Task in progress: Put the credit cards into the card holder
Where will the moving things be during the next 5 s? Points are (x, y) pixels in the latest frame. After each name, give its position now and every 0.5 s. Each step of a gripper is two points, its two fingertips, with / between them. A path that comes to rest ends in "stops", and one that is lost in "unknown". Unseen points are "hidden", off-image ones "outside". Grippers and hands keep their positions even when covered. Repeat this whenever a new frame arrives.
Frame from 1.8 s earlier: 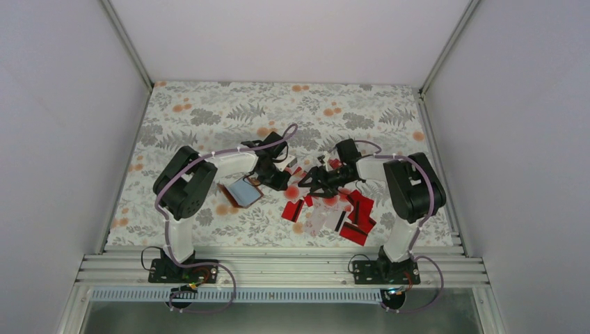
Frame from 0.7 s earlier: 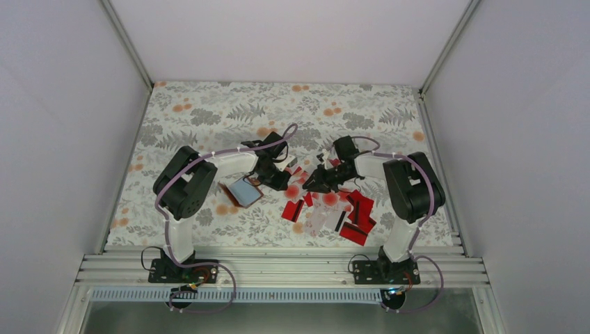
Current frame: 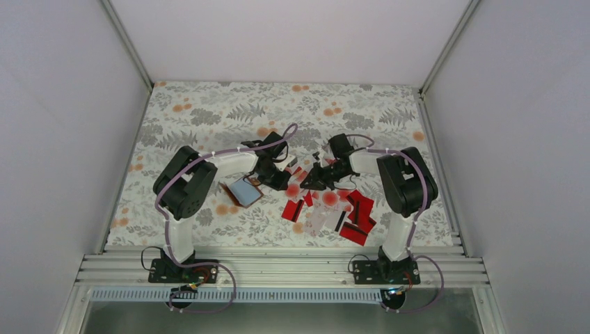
white card with red circle: (292, 190) (289, 186) (285, 178) (283, 170) (281, 170) (280, 173) (276, 174) (266, 174) (254, 184) (244, 190) (238, 196)
robot's left gripper: (286, 188)/(286, 189) (277, 180)/(283, 182) (270, 161)/(279, 165) (273, 164)/(278, 167) (278, 167)/(278, 168) (278, 169)/(278, 169) (279, 171)/(279, 171) (265, 171)/(265, 171) (253, 179)/(254, 179) (243, 186)/(243, 186) (236, 189)/(237, 189)
robot's right gripper: (300, 186)/(301, 187) (298, 183)/(299, 183) (294, 176)/(294, 176) (292, 168)/(292, 168) (288, 170)/(288, 170) (288, 170)/(288, 170) (287, 169)/(287, 169) (284, 166)/(287, 167) (280, 167)/(283, 169) (268, 170)/(271, 172) (251, 180)/(255, 181)

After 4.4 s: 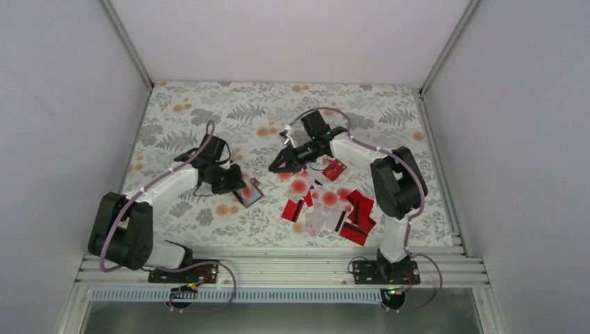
white card with red circle: (245, 189) (239, 196) (232, 206) (232, 207) (232, 206) (232, 205) (232, 204) stops
robot's left gripper: (244, 185)/(244, 185) (237, 188)/(238, 188) (231, 202)/(231, 201) (230, 204)/(231, 204) (230, 202)/(230, 201) (230, 199)/(230, 199) (231, 199)/(232, 198) stops
robot's right gripper: (269, 170)/(273, 171) (253, 179)/(257, 179) (246, 191)/(249, 190) (249, 195)/(252, 194) (249, 197)/(252, 196) (249, 198)/(251, 197) (249, 198)/(251, 198) (250, 198)/(252, 198) (250, 198)/(252, 198) (250, 198)/(252, 198) (252, 193)/(256, 192)

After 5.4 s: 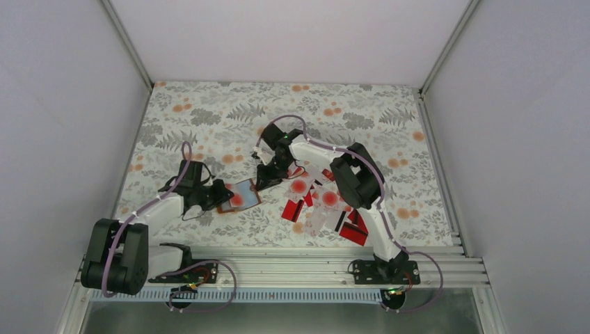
robot's left gripper: (232, 195)/(232, 194) (233, 194)/(234, 194) (236, 194)/(236, 194) (239, 194)/(239, 194) (233, 194)/(242, 189) (230, 195)/(246, 189) (231, 195)/(254, 188) (230, 195)/(256, 187) (224, 198)/(251, 191) (226, 194)/(236, 192) (219, 198)/(223, 196)
robot's right gripper: (257, 189)/(261, 189) (258, 195)/(263, 194) (258, 196)/(261, 196) (259, 196)/(261, 196) (258, 196)/(261, 195) (258, 195)/(260, 195) (257, 195)/(259, 195) (259, 193)/(261, 193) (269, 182)/(272, 182) (260, 179)/(265, 180) (244, 191)/(250, 191)

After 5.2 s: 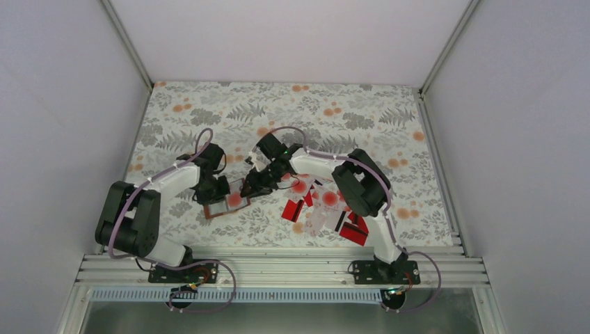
robot's left gripper: (222, 200)/(222, 200) (225, 200)/(225, 200) (228, 197)/(228, 197) (229, 197)/(229, 197) (229, 197)/(230, 197) (229, 197)/(230, 197) (229, 197)/(230, 197) (229, 194)/(229, 194) (221, 184)/(222, 184) (213, 180)/(213, 180) (209, 180)/(209, 180)
robot's right gripper: (241, 196)/(248, 197) (241, 195)/(249, 195) (235, 191)/(243, 191) (239, 193)/(247, 194) (241, 196)/(249, 197) (237, 195)/(245, 196) (233, 191)/(240, 192) (232, 192)/(238, 193) (225, 193)/(232, 194) (214, 193)/(222, 193) (209, 198)/(218, 198)

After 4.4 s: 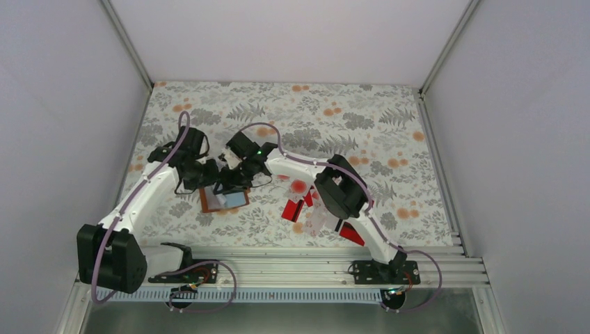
robot's left gripper: (214, 180)/(214, 180) (209, 180)/(210, 180) (207, 177)/(212, 175) (234, 168)/(241, 168) (275, 171)/(280, 172) (290, 177)/(292, 178) (290, 184)/(291, 185) (290, 184)/(292, 184) (298, 181)/(299, 181) stops
robot's right gripper: (215, 193)/(223, 193) (209, 198)/(218, 198) (223, 186)/(232, 185) (285, 175)/(299, 177) (305, 170)/(320, 176) (306, 169)/(320, 176) (305, 171)/(318, 178) (303, 172)/(316, 180) (302, 171)/(313, 179) stops

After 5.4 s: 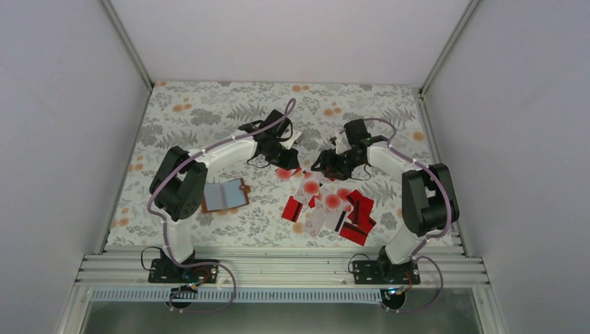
robot's left gripper: (296, 166)/(298, 167) (274, 154)/(293, 164) (287, 155)/(304, 165) (309, 153)/(321, 158) (327, 164)/(328, 164) (326, 172)/(326, 172) stops
robot's right gripper: (312, 168)/(325, 175) (315, 173)/(329, 179) (333, 166)/(350, 173) (340, 169)/(356, 179) (344, 160)/(356, 173) (345, 159)/(356, 173) (345, 159)/(355, 173) (344, 159)/(355, 173) (342, 158)/(351, 171) (339, 157)/(344, 166) (337, 156)/(340, 161)

